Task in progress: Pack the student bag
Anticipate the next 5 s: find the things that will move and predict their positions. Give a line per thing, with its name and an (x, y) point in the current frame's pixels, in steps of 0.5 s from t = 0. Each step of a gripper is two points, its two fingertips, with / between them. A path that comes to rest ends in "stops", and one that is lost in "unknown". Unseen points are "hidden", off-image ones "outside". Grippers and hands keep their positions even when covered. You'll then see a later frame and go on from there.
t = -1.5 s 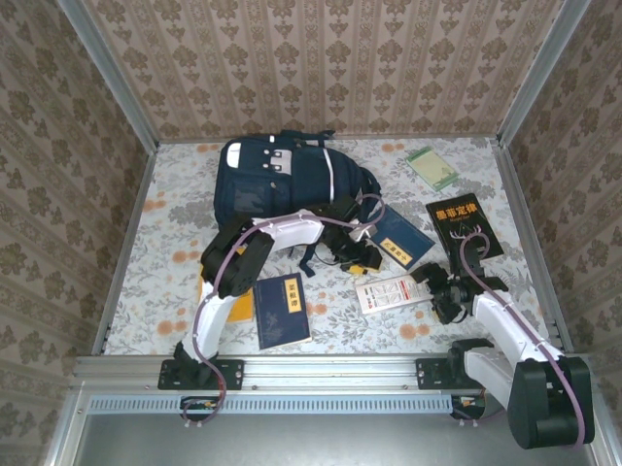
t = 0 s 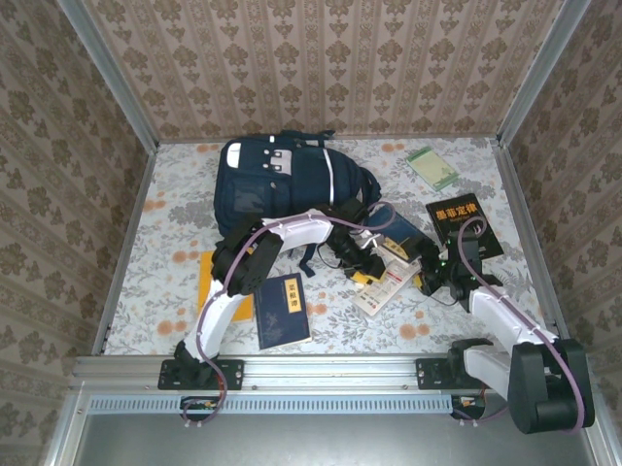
white book with red print: (385, 286) (383, 283) (381, 280) (377, 265) (376, 240) (378, 223) (383, 219) (397, 221) (397, 225) (397, 228) (404, 220)
robot's left gripper: (371, 284)/(382, 283) (372, 284)/(382, 283) (348, 261)/(359, 257) (356, 246)/(367, 239) (368, 239)/(373, 233) (373, 216)/(373, 216) (367, 222)/(370, 213) (326, 185)/(337, 178) (328, 182)/(338, 176) (335, 178)/(341, 174) (333, 178)/(333, 178)
robot's right gripper: (401, 248)/(411, 274) (401, 269)/(403, 274) (402, 272)/(403, 274) (392, 252)/(392, 253) (392, 230)/(392, 231) (387, 213)/(391, 225) (385, 217)/(386, 217) (401, 221)/(402, 221) (400, 224)/(400, 224) (398, 227)/(399, 228) (408, 224)/(408, 224)

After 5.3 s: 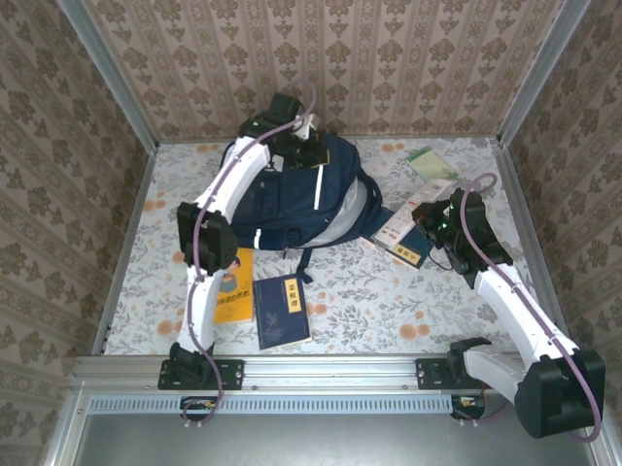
navy backpack: (296, 192) (300, 191) (303, 188) (300, 183) (299, 182) (301, 195) (276, 195) (268, 194) stops
white book with red print: (412, 213) (381, 181) hidden hidden hidden hidden hidden hidden hidden hidden hidden
blue book with yellow label: (398, 238) (408, 247) (408, 249) (408, 249) (408, 249) (410, 252) (411, 252) (400, 251) (379, 257) stops
robot's left gripper: (328, 162)/(328, 162) (318, 150)/(318, 150) (318, 141)/(318, 141) (306, 134)/(306, 134) (302, 133)/(302, 132) (334, 171)/(334, 171) (308, 178)/(310, 177) (297, 181)/(311, 178) (342, 207)/(356, 208) (351, 245)/(363, 246) (350, 248)/(361, 249)
robot's right gripper: (416, 210)/(416, 211) (383, 179)/(383, 180) (320, 182)/(320, 182) (311, 179)/(322, 193) (344, 178)/(361, 193) (400, 198)/(423, 212) (430, 241)/(453, 259) (409, 228)/(431, 240) (395, 215)/(415, 228) (404, 256)/(414, 270) (395, 253)/(402, 266)

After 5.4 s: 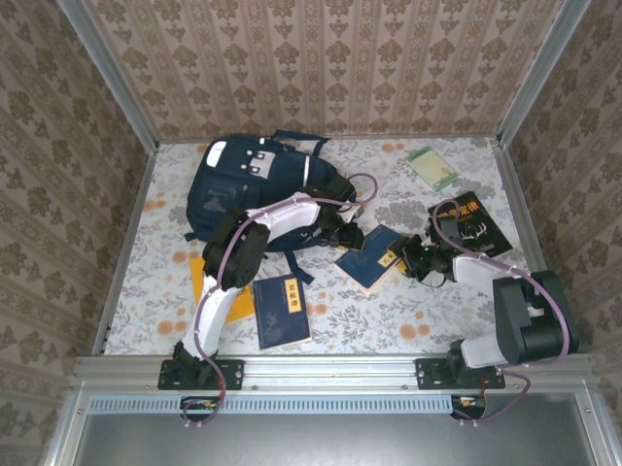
blue book with yellow label: (372, 257) (374, 260) (378, 260) (378, 260) (374, 261) (371, 264) (373, 262) (376, 257) (378, 248) (375, 220) (367, 206)
robot's left gripper: (351, 249)/(360, 250) (356, 251)/(363, 252) (360, 253)/(367, 253) (359, 253)/(366, 253) (359, 253)/(366, 253) (359, 253)/(365, 252) (358, 252)/(365, 251) (358, 252)/(365, 251) (346, 243)/(356, 240) (339, 216)/(351, 209) (353, 205)/(359, 195)
robot's right gripper: (388, 251)/(395, 262) (380, 243)/(388, 256) (376, 233)/(383, 248) (378, 232)/(388, 249) (367, 237)/(378, 255) (359, 237)/(371, 257) (359, 239)/(373, 260) (367, 232)/(380, 247) (389, 249)/(389, 250) (382, 217)/(382, 218) (377, 205)/(377, 205)

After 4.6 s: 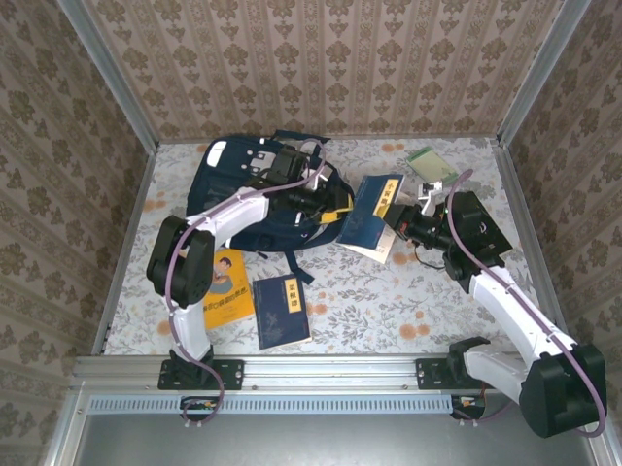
navy backpack: (266, 193) (266, 193) (266, 193) (266, 193) (266, 193) (266, 193) (266, 193) (266, 193) (267, 193) (271, 194) (285, 194)
blue book with yellow label: (371, 214) (365, 204) (358, 205) (337, 205) (325, 223) (324, 224) (354, 208) (389, 200) (396, 207) stops
robot's left gripper: (341, 216)/(352, 208) (354, 203)/(359, 192) (354, 191)/(355, 190) (335, 200)/(337, 201) (323, 219)/(324, 222) (324, 228)/(324, 231) (300, 179)/(313, 193) (294, 184)/(306, 181) (303, 187)/(314, 184) (312, 190)/(312, 190) (314, 169)/(314, 169)
robot's right gripper: (379, 212)/(380, 212) (376, 205)/(377, 206) (374, 204)/(378, 210) (381, 193)/(402, 192) (350, 230)/(362, 201) (339, 234)/(343, 216) (360, 206)/(363, 204) (408, 205)/(411, 206) (404, 212)/(407, 213) (403, 212)/(405, 213) (413, 210)/(415, 211)

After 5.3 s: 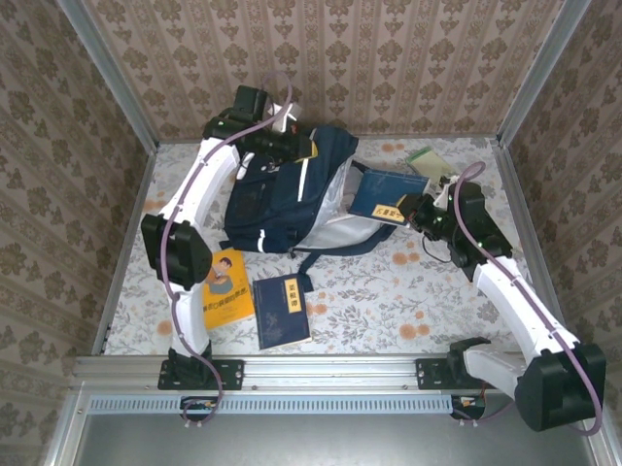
navy backpack: (300, 194) (310, 191) (320, 187) (314, 185) (308, 183) (299, 199) (297, 203) stops
small green notebook: (432, 168) (432, 168) (432, 168) (432, 168) (432, 168) (432, 168) (432, 168) (432, 168) (432, 168) (412, 175) (394, 184)
robot's left gripper: (316, 154)/(316, 154) (323, 143)/(323, 143) (324, 137)/(324, 137) (317, 130)/(317, 130) (304, 131)/(304, 131) (312, 156)/(322, 152) (283, 163)/(296, 159) (278, 196)/(293, 194) (281, 202)/(296, 199) (288, 203)/(302, 200) (294, 215)/(307, 213)
robot's right gripper: (399, 203)/(401, 204) (362, 201)/(363, 203) (305, 189)/(315, 199) (320, 185)/(339, 198) (360, 179)/(382, 189) (373, 190)/(398, 198) (367, 208)/(393, 213) (421, 147)/(444, 161) (431, 144)/(451, 159) (422, 155)/(437, 167) (396, 179)/(404, 182)

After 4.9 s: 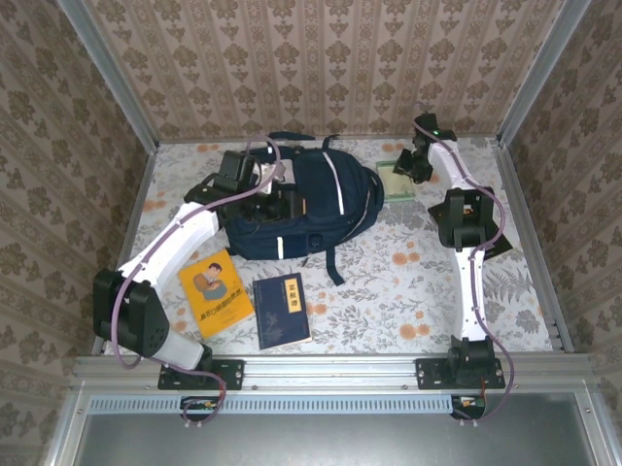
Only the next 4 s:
small green notebook: (396, 182) (388, 198) (382, 232) (360, 266) (348, 287) stops
robot's left gripper: (292, 213)/(305, 210) (296, 218)/(310, 216) (304, 221)/(318, 220) (306, 221)/(320, 221) (323, 263)/(336, 263) (311, 291)/(327, 291) (319, 299)/(334, 298) stops
robot's right gripper: (399, 174)/(409, 178) (400, 192)/(404, 193) (398, 228)/(402, 229) (369, 276)/(379, 279) (364, 256)/(384, 262) (354, 266)/(372, 272) (351, 269)/(369, 275) (351, 269)/(365, 278) (347, 278)/(355, 287)

